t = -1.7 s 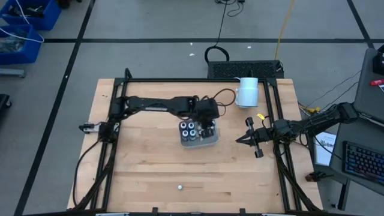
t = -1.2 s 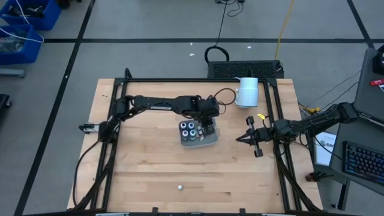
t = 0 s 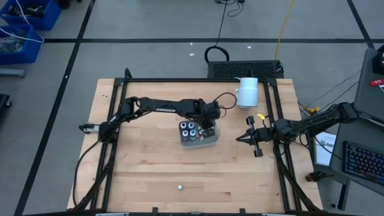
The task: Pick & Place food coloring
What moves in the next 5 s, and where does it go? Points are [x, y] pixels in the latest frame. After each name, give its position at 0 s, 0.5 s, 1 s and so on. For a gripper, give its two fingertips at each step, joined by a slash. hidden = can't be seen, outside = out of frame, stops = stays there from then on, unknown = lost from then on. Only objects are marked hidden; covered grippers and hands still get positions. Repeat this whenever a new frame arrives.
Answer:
robot's left gripper: [210, 121]/[211, 124] [210, 120]/[211, 124] [190, 108]/[190, 108] [156, 118]/[156, 118] [150, 128]/[150, 128] [152, 124]/[152, 125] stops
robot's right gripper: [236, 139]/[236, 139] [236, 139]/[236, 139] [236, 140]/[236, 139] [235, 141]/[235, 141] [234, 140]/[234, 140] [224, 148]/[224, 148] [193, 180]/[193, 180] [177, 192]/[174, 184] stops

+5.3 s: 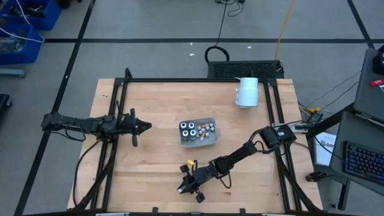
small white-capped food coloring bottle: [180, 191] [194, 160] [205, 136] [204, 138] [202, 138] [201, 137] [199, 137] [195, 141] stops
robot's right gripper: [179, 192]/[178, 189] [185, 166]/[185, 163] [204, 132]/[204, 129] [201, 138]/[201, 135] [198, 138]/[198, 136] [198, 138]/[198, 136] [198, 136]/[198, 132] [202, 138]/[202, 135] [221, 124]/[221, 124] [233, 122]/[233, 122] [237, 122]/[237, 122]

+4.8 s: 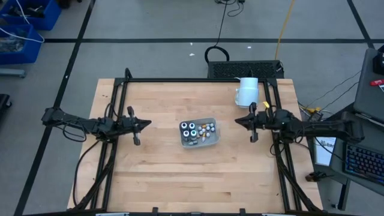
robot's left gripper: [152, 121]/[152, 122] [150, 123]/[150, 123] [149, 122]/[149, 122] [150, 127]/[150, 127] [151, 130]/[151, 130] stops
robot's right gripper: [235, 121]/[235, 121] [240, 122]/[240, 122] [240, 126]/[240, 126] [240, 129]/[240, 129] [238, 128]/[238, 128] [238, 127]/[238, 127] stops

